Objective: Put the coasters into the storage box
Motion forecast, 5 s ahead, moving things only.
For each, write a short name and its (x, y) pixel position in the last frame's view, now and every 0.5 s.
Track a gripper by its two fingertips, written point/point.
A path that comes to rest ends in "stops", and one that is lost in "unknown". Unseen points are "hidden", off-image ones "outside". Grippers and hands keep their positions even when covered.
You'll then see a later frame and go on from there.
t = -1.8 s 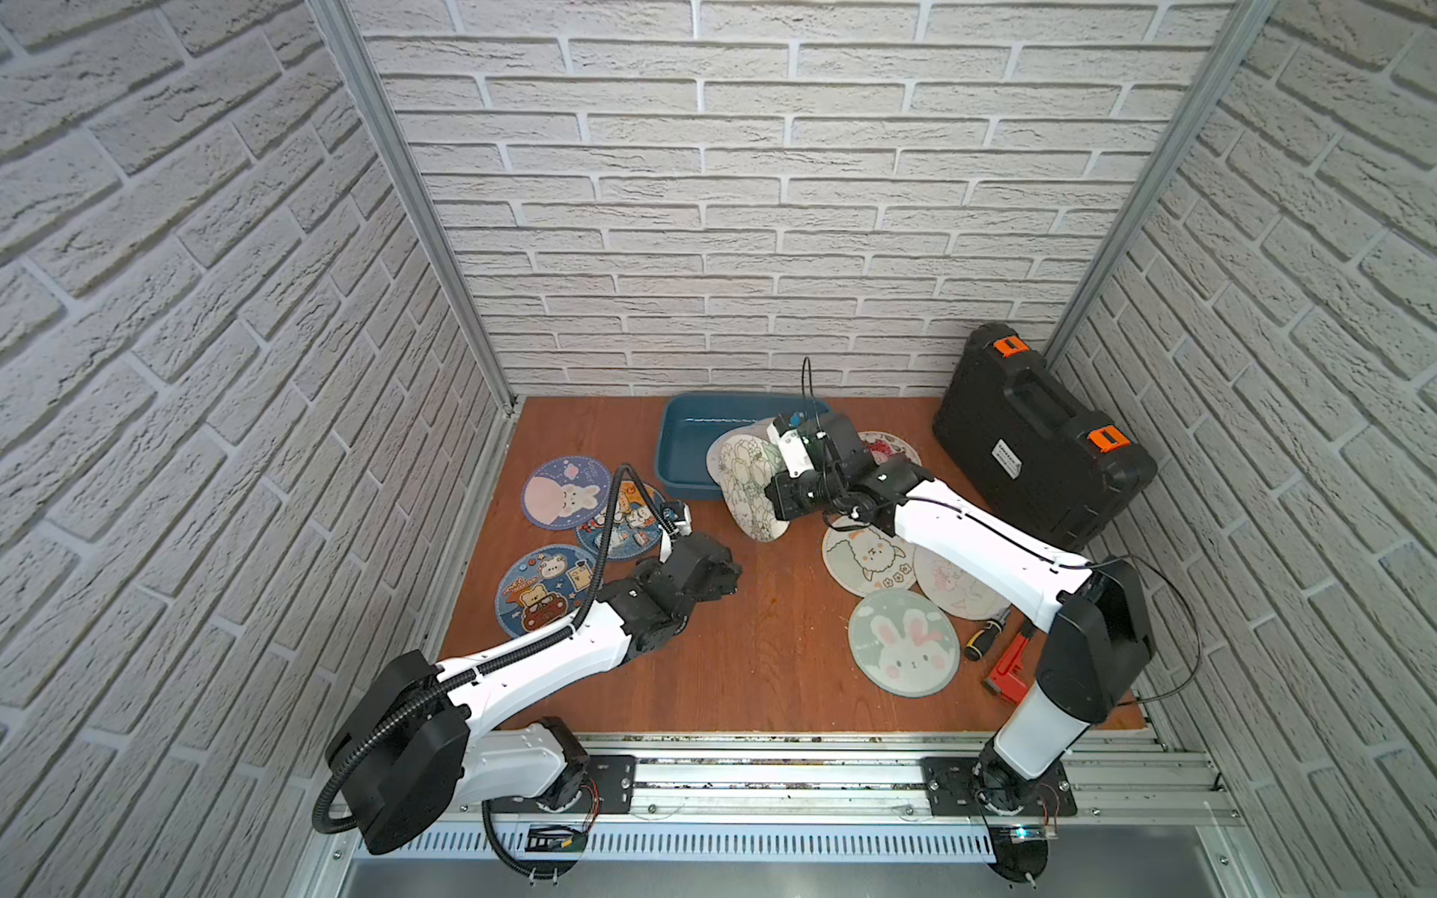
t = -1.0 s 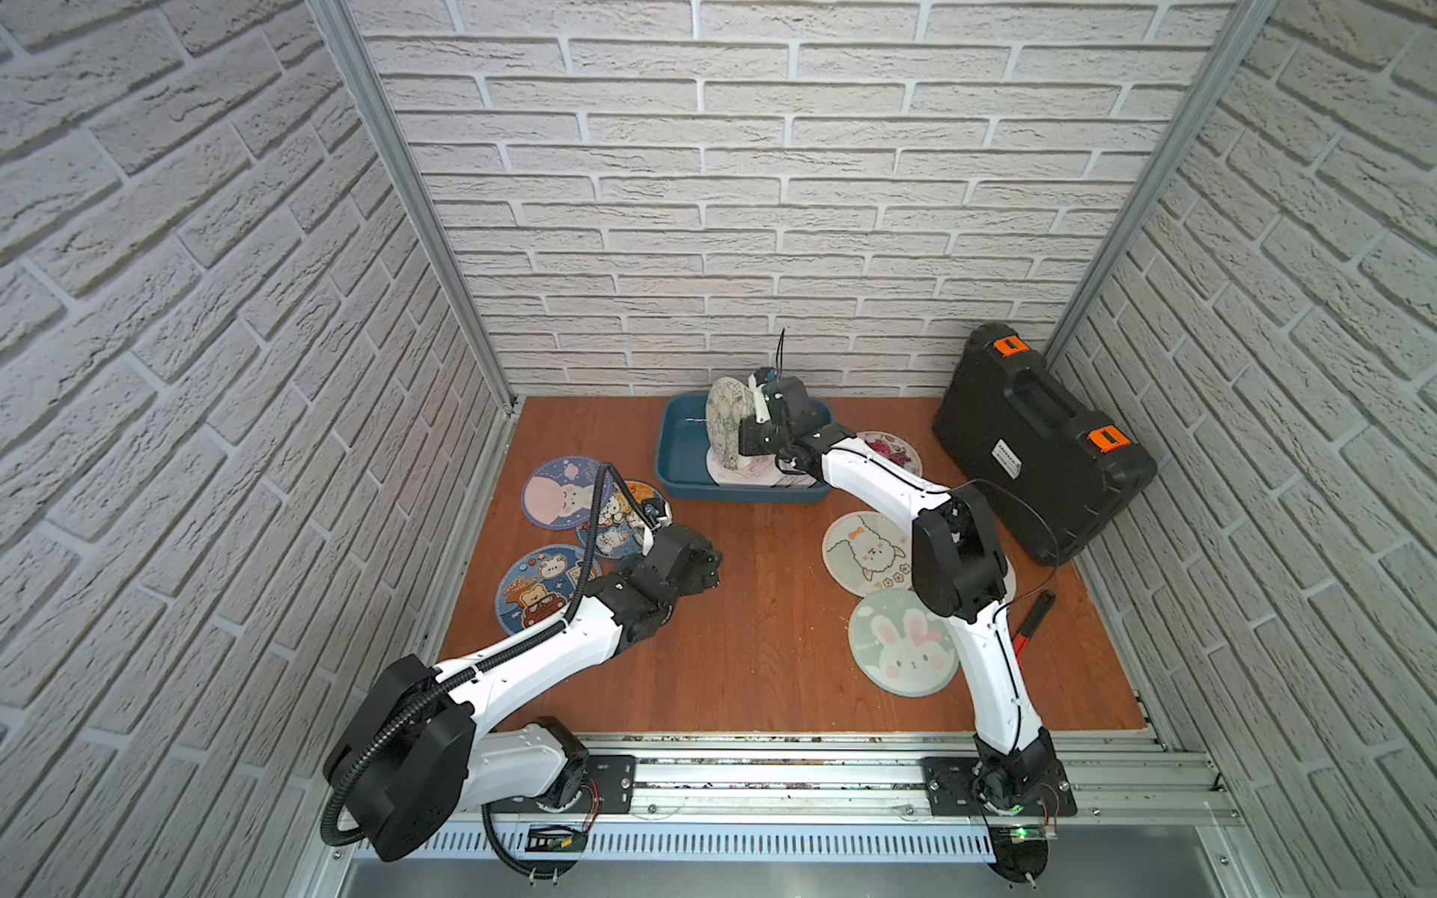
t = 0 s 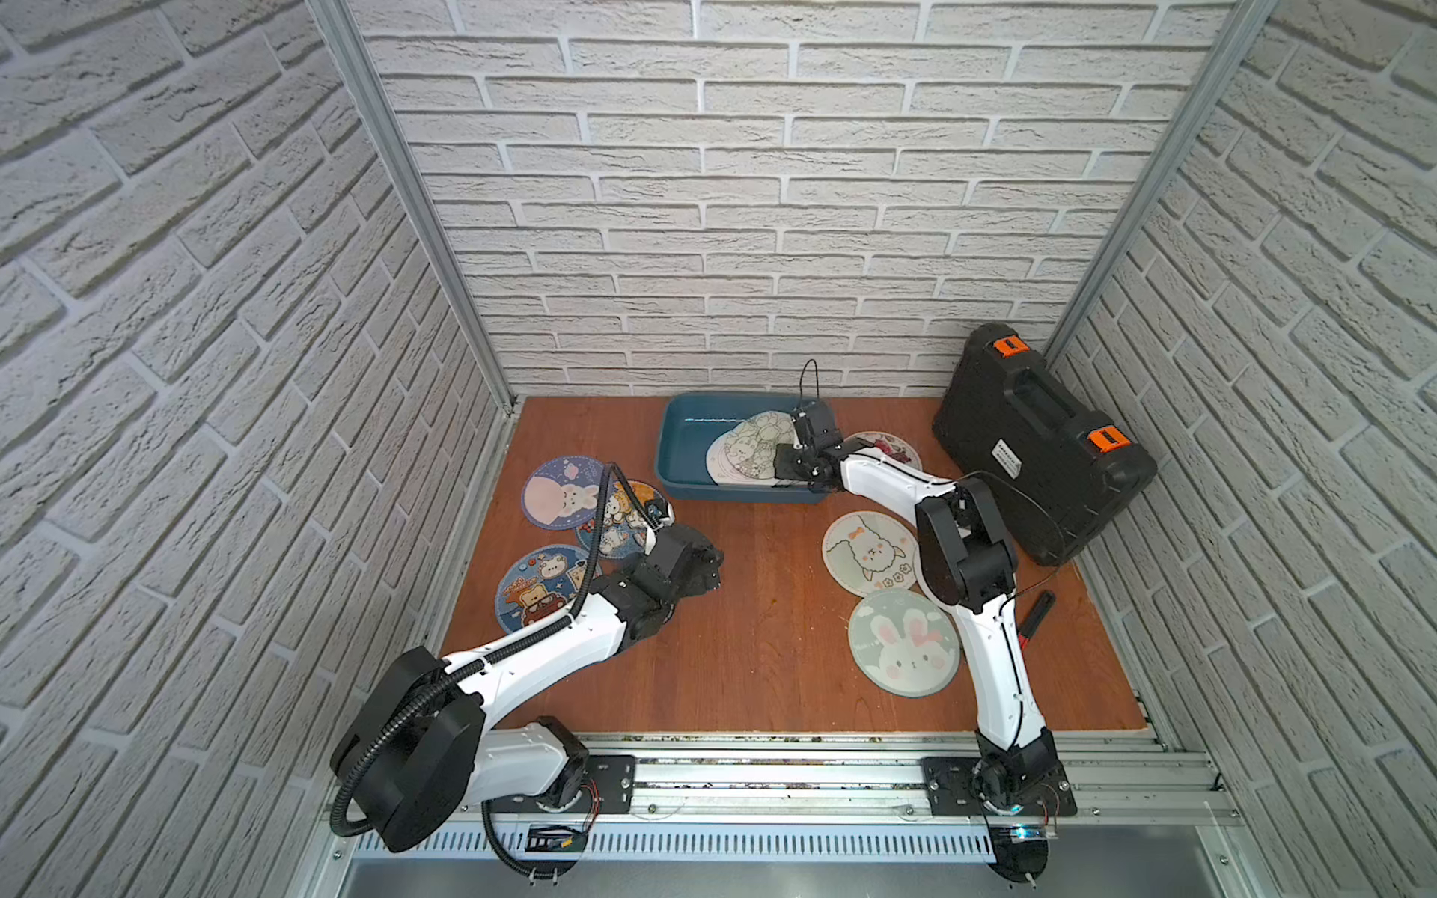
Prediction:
blue and orange cartoon coaster: (622, 519) (622, 519) (622, 519) (622, 519) (622, 519) (622, 519) (622, 519) (627, 520) (661, 532) (692, 540) (707, 534)
robot's left gripper: (651, 564)/(705, 554) (640, 565)/(694, 553) (612, 572)/(663, 556) (613, 544)/(663, 531) (619, 538)/(667, 529) (624, 535)/(668, 526) (630, 535)/(650, 530) (638, 537)/(640, 537) (665, 551)/(668, 551) (696, 560)/(699, 560) (712, 556)/(714, 556)
robot's right gripper: (778, 460)/(802, 462) (783, 428)/(808, 427) (771, 484)/(793, 479) (768, 507)/(791, 502) (772, 510)/(794, 504) (774, 514)/(797, 508) (777, 516)/(799, 510) (773, 517)/(796, 511) (751, 510)/(772, 504) (727, 515)/(749, 508) (719, 524)/(739, 519)

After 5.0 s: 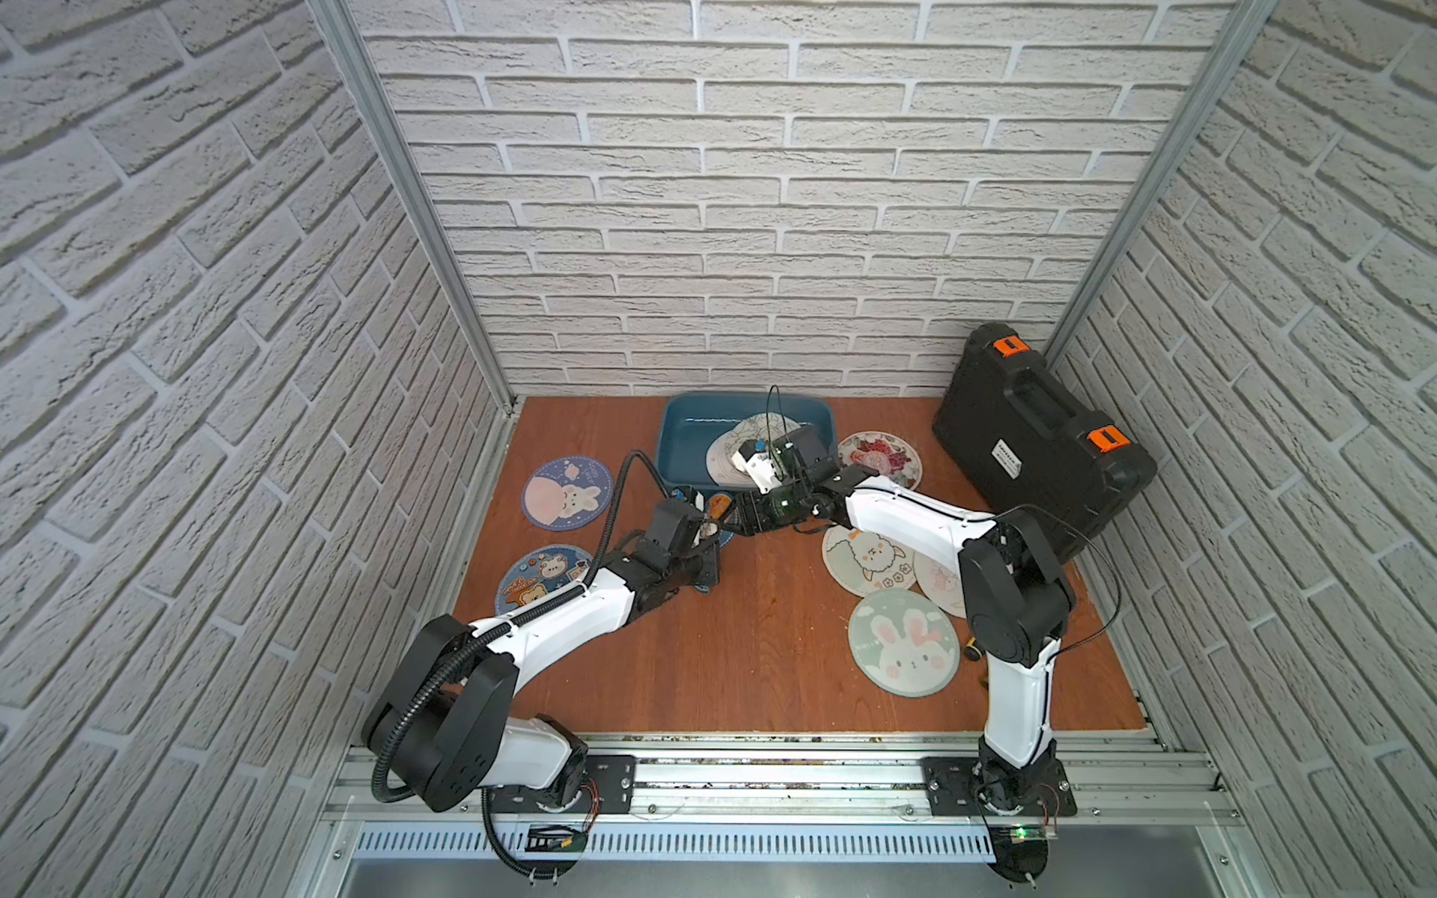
blue and orange cartoon coaster: (707, 534) (710, 532) (711, 518) (697, 473) (709, 436) (732, 440) (745, 451) stops
robot's left gripper: (712, 556)/(714, 556) (714, 556)/(717, 556) (702, 555)/(722, 553) (667, 560)/(715, 554) (647, 560)/(697, 553) (639, 564)/(690, 556) (634, 570)/(685, 560) (617, 576)/(668, 561) (591, 566)/(641, 545) (564, 593)/(612, 567) (559, 612)/(603, 584)
robot's right gripper: (719, 524)/(739, 519) (718, 523)/(726, 522) (717, 513)/(717, 513) (703, 463)/(704, 463) (711, 413)/(712, 413) (750, 440)/(750, 440) (774, 465)/(779, 465) (777, 462)/(797, 461) (774, 469)/(814, 465) (778, 501)/(822, 490) (779, 504)/(818, 494)

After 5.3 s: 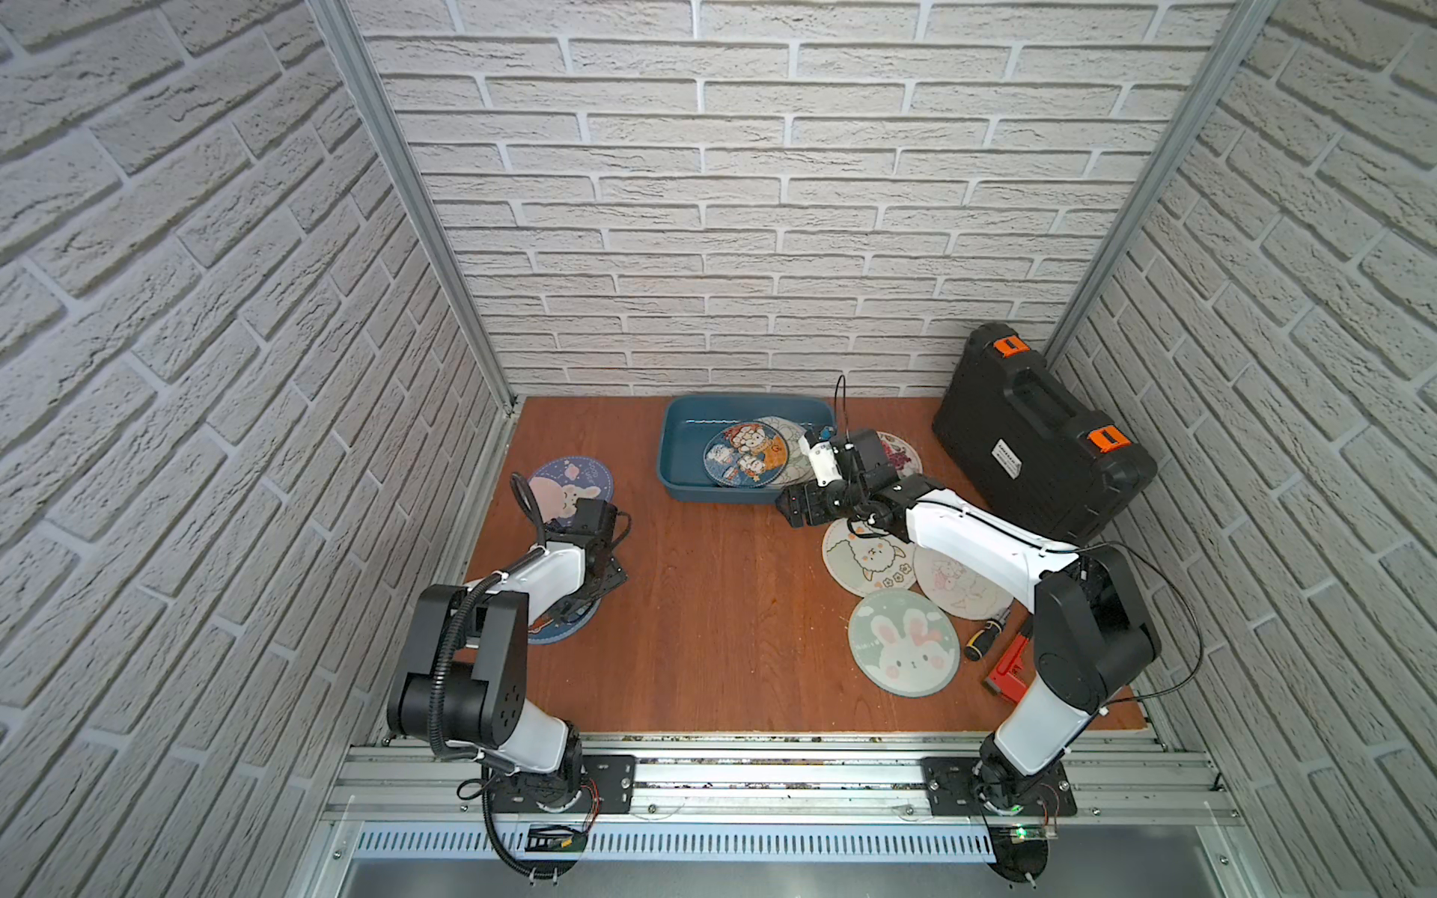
blue bear coaster: (550, 595) (550, 595) (563, 593) (650, 553) (704, 542) (716, 539) (718, 537) (723, 524) (717, 477) (712, 438) (737, 442)
robot's left gripper: (561, 608)/(602, 581) (579, 595)/(591, 588) (592, 590)/(595, 589) (662, 561)/(665, 560) (714, 556)/(717, 556) (729, 554)/(732, 554) (702, 555)/(748, 552) (681, 558)/(731, 552) (665, 568)/(715, 561) (653, 573)/(703, 564) (650, 575)/(700, 565)
robot's right gripper: (777, 503)/(816, 494) (776, 504)/(815, 495) (773, 507)/(811, 497) (748, 513)/(782, 501) (720, 525)/(751, 515) (721, 529)/(725, 528) (725, 528)/(726, 527) (724, 514)/(726, 513) (718, 458)/(720, 457) (708, 416)/(709, 416) (761, 442)/(762, 442)

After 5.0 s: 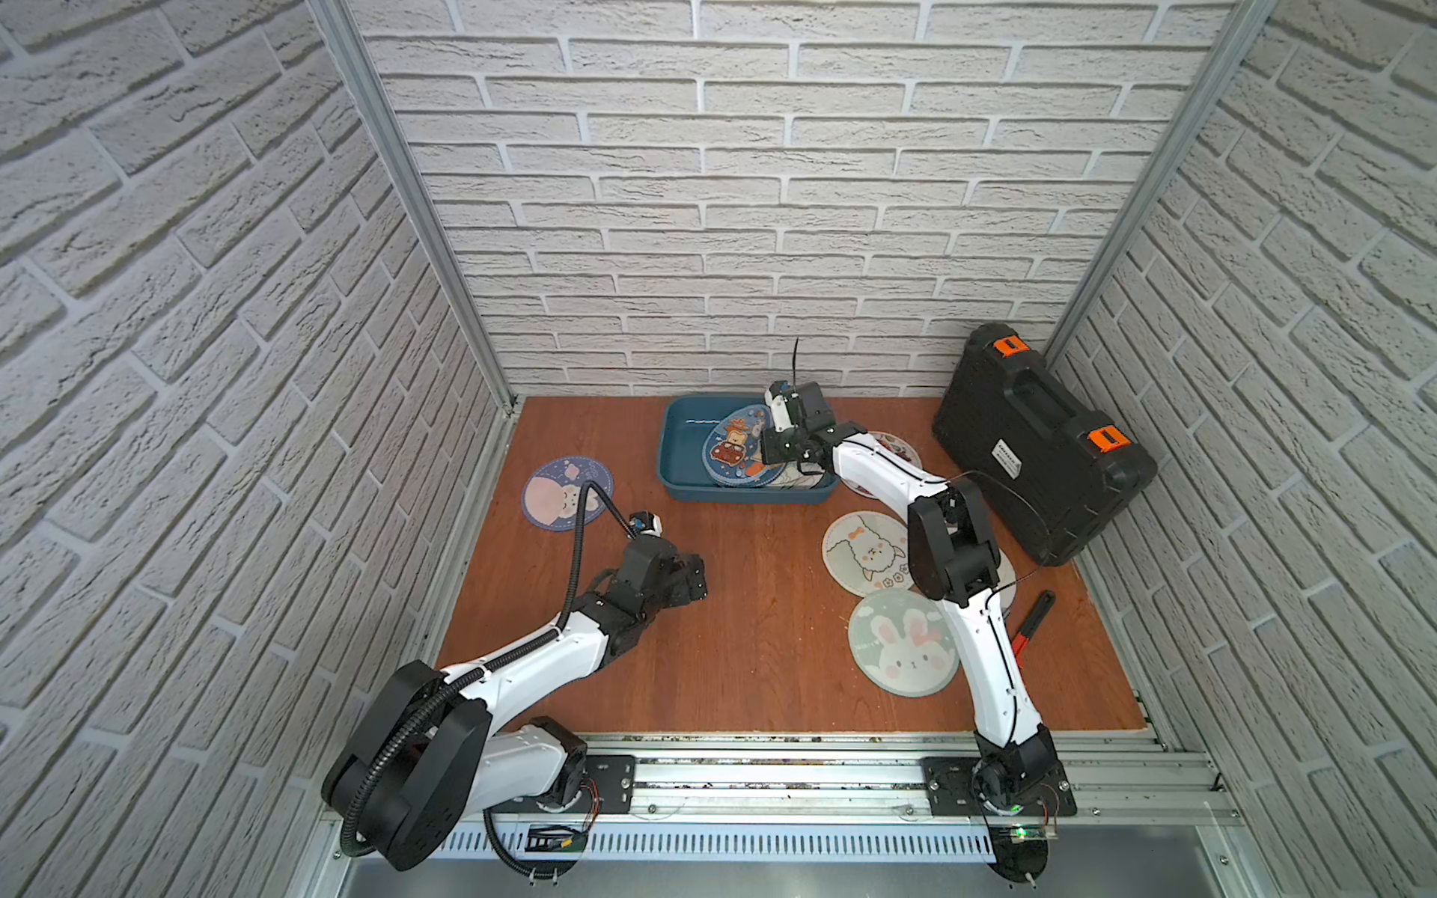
robot's left gripper: (650, 575)/(700, 565) (647, 579)/(697, 567) (629, 584)/(679, 567) (599, 582)/(649, 558) (561, 546)/(611, 517) (548, 520)/(598, 500) (564, 511)/(611, 498) (567, 514)/(613, 504) (573, 514)/(609, 505) (592, 510)/(600, 508) (594, 510)/(596, 510)
robot's right gripper: (763, 443)/(765, 443) (769, 450)/(778, 449) (767, 460)/(807, 458) (772, 436)/(814, 433) (772, 476)/(813, 470) (759, 518)/(797, 506) (750, 533)/(787, 517) stops

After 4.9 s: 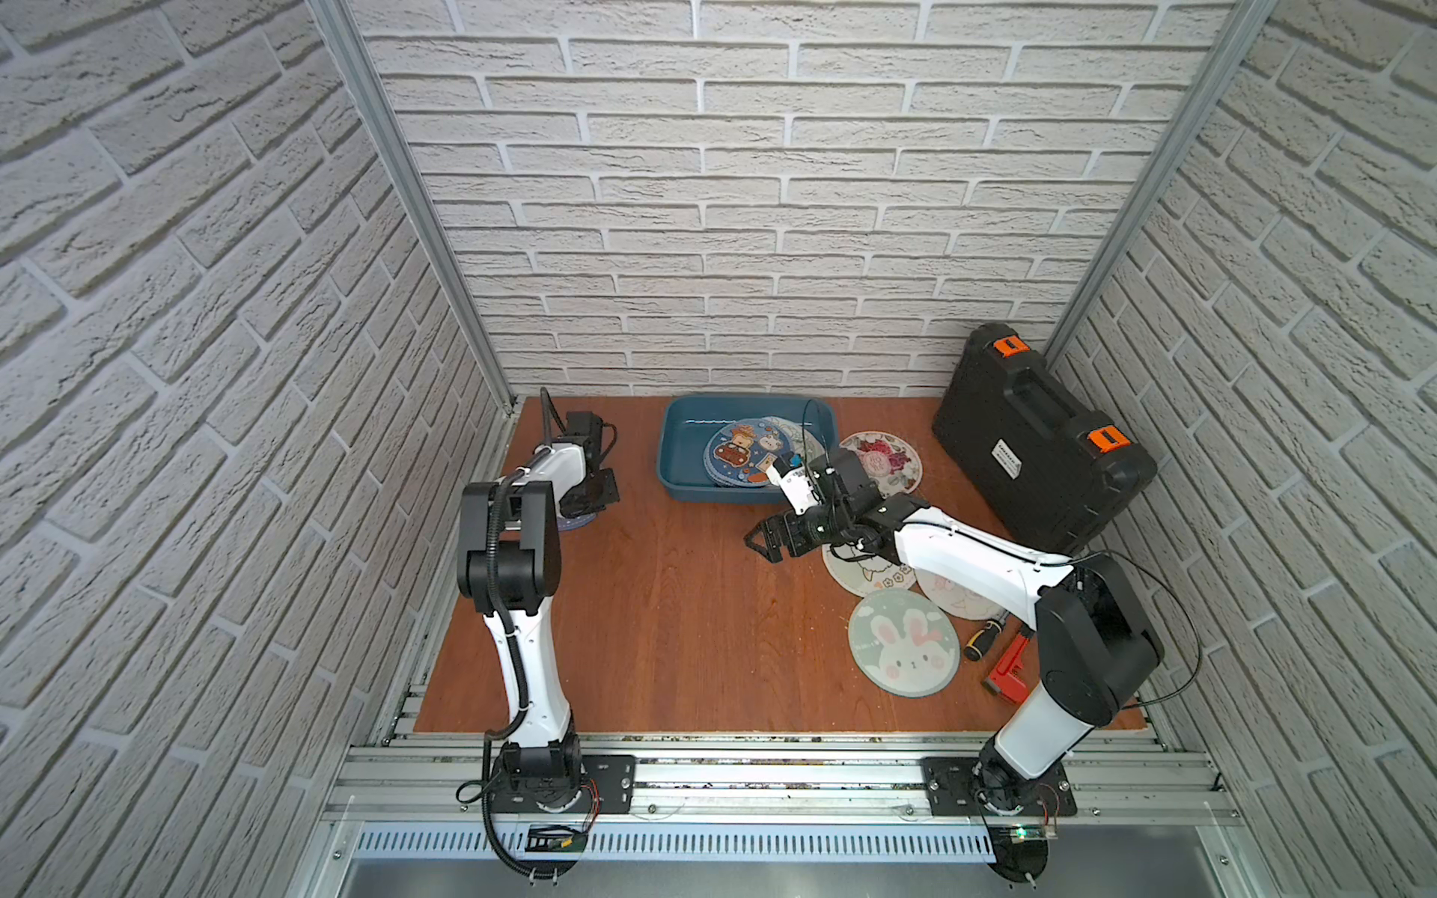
purple bunny coaster: (566, 492) (606, 515) (661, 535) (701, 543) (710, 546) (711, 541) (715, 524) (722, 488) (729, 452) (718, 441) (743, 451)
robot's left gripper: (594, 509)/(596, 509) (612, 529)/(614, 528) (668, 556)/(670, 556) (713, 559)/(715, 558) (731, 562)/(733, 561) (726, 561)/(741, 559) (689, 557)/(738, 548) (671, 557)/(720, 546) stops
robot's right gripper: (747, 540)/(785, 524) (741, 536)/(780, 519) (722, 533)/(759, 518) (712, 543)/(741, 533) (714, 532)/(726, 529) (721, 530)/(721, 530) (724, 515)/(725, 514) (744, 454)/(745, 454) (749, 394)/(750, 394) (729, 431)/(730, 431) (776, 451)/(779, 451)

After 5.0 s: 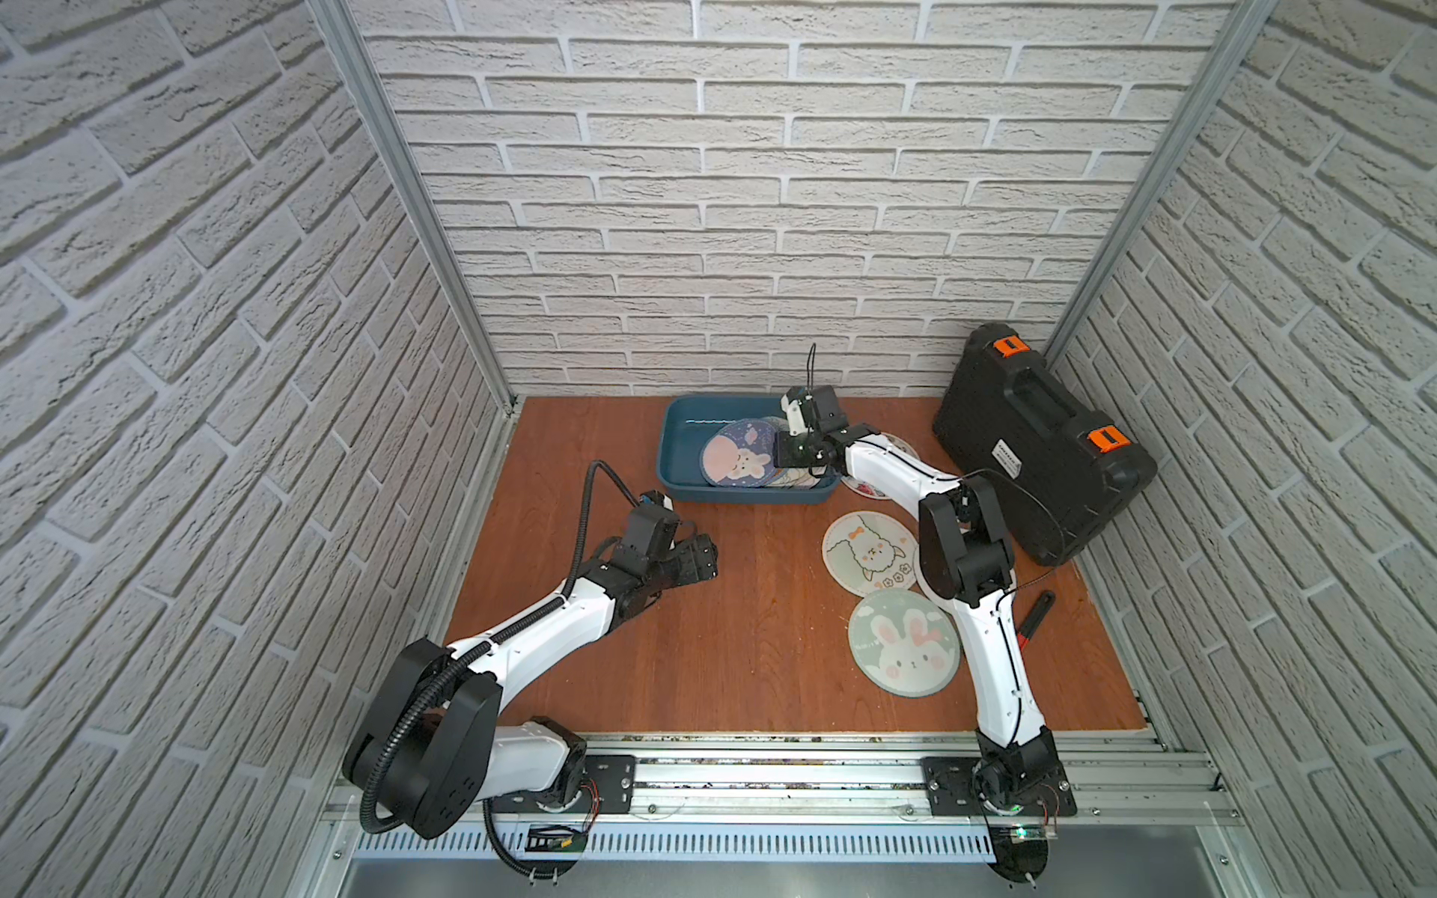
robot's left gripper: (665, 564)/(714, 551) (669, 562)/(717, 550) (691, 556)/(740, 549) (726, 558)/(774, 560) (788, 555)/(836, 565) (802, 557)/(850, 568) (811, 556)/(859, 570) (827, 557)/(875, 572) (839, 557)/(885, 571) (844, 557)/(886, 569) (859, 566)/(863, 568)
robot's right gripper: (775, 451)/(777, 451) (774, 464)/(790, 465) (791, 449)/(814, 448) (829, 498)/(853, 498) (889, 508)/(917, 513) (883, 531)/(909, 538) stops

